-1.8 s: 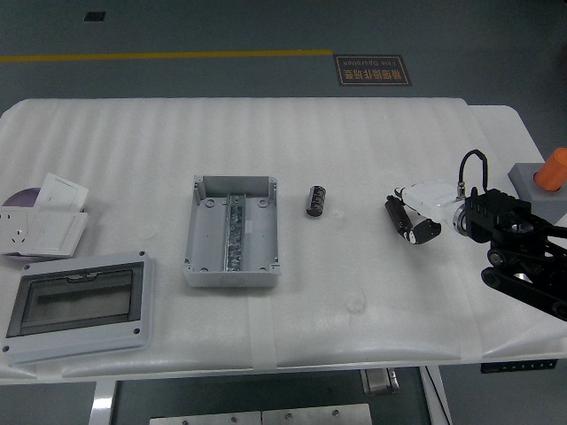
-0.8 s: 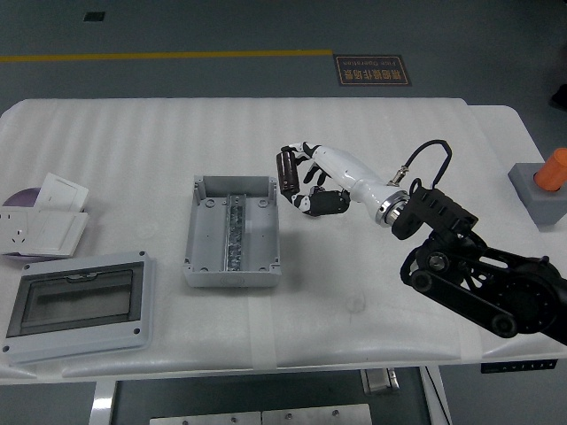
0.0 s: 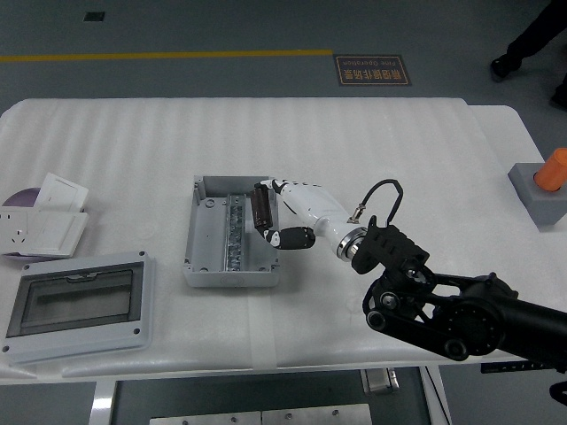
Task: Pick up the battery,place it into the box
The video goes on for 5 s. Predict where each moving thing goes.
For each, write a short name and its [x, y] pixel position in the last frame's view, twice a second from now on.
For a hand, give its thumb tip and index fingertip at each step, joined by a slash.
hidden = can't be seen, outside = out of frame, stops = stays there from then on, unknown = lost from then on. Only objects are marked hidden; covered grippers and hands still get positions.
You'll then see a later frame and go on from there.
dark brown cylindrical battery: [261, 209] [255, 234] stops
white and black robot hand: [263, 232]/[257, 185] [274, 224]/[269, 172] [309, 200]/[312, 155] [318, 213]/[322, 174] [313, 216]/[318, 174] [310, 217]/[316, 180] [307, 218]/[315, 185] [308, 216]/[316, 186] [310, 213]/[317, 188] [308, 216]/[315, 181] [306, 219]/[313, 174]

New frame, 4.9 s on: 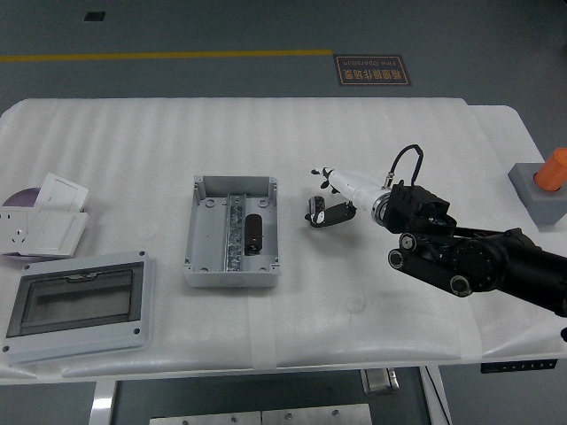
dark brown cylindrical battery: [253, 234] [253, 234] [253, 234] [253, 234] [253, 234] [253, 234] [253, 234] [258, 232] [264, 230] stops
black battery with gray stripe: [316, 211] [317, 211] [320, 212] [319, 212] [319, 214] [318, 210] [282, 190] [241, 208] [241, 242] [239, 249] [239, 249]
white and black robot hand: [307, 217]/[313, 172] [306, 229]/[314, 183] [312, 232]/[321, 186] [310, 233]/[318, 186] [316, 231]/[320, 197] [319, 227]/[318, 194] [285, 210]/[280, 172] [244, 223]/[239, 178] [256, 230]/[259, 174] [307, 194]/[324, 140] [384, 168]/[412, 127]

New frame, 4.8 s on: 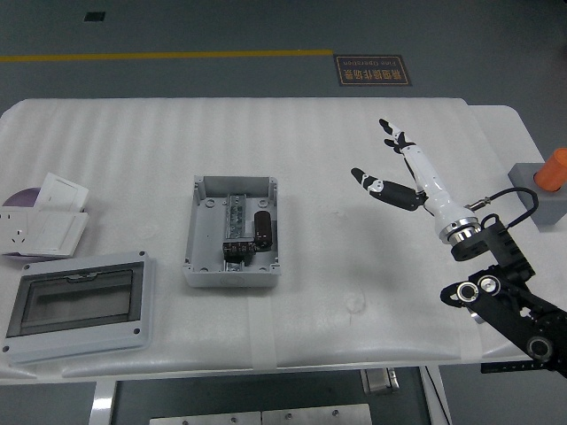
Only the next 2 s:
white and black robot hand: [353, 171]/[381, 121] [426, 166]/[444, 131] [483, 160]/[452, 128] [509, 127]/[467, 124] [519, 121]/[475, 120]

